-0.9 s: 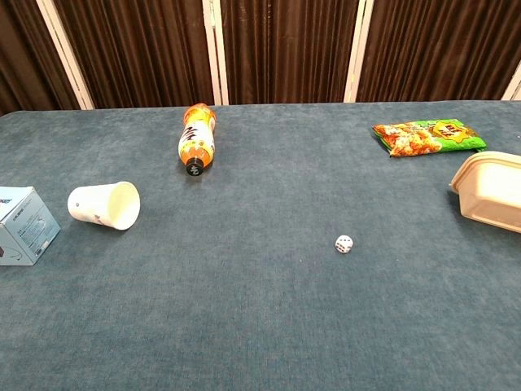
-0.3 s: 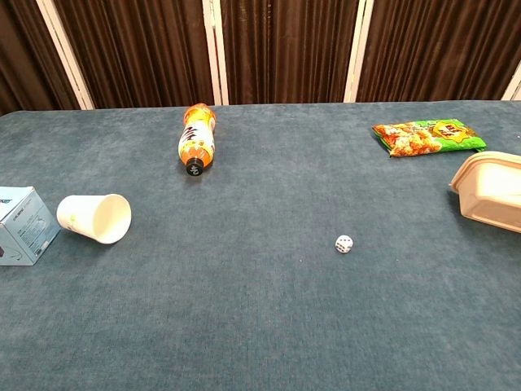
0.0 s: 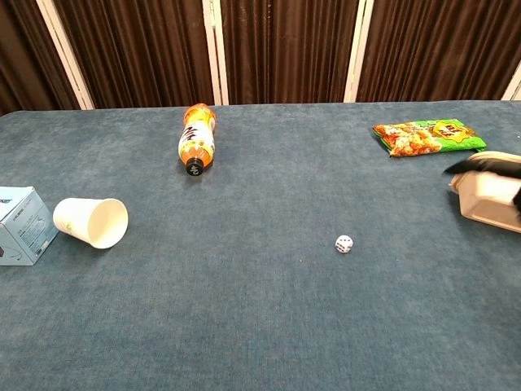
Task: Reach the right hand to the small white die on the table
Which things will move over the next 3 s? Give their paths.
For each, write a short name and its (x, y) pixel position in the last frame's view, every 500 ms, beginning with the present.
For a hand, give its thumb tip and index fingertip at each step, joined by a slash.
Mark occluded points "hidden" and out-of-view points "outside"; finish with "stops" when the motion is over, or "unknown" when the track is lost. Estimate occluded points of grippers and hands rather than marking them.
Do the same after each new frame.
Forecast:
small white die: (344, 244) (344, 244) (344, 244) (344, 244) (344, 244) (350, 248) (350, 255)
right robot hand: (516, 204)/(444, 172) (441, 237)/(376, 206) (401, 258)/(342, 228) (401, 265)/(343, 235) (401, 270)/(342, 238) (413, 282)/(351, 250) (433, 273)/(366, 239)

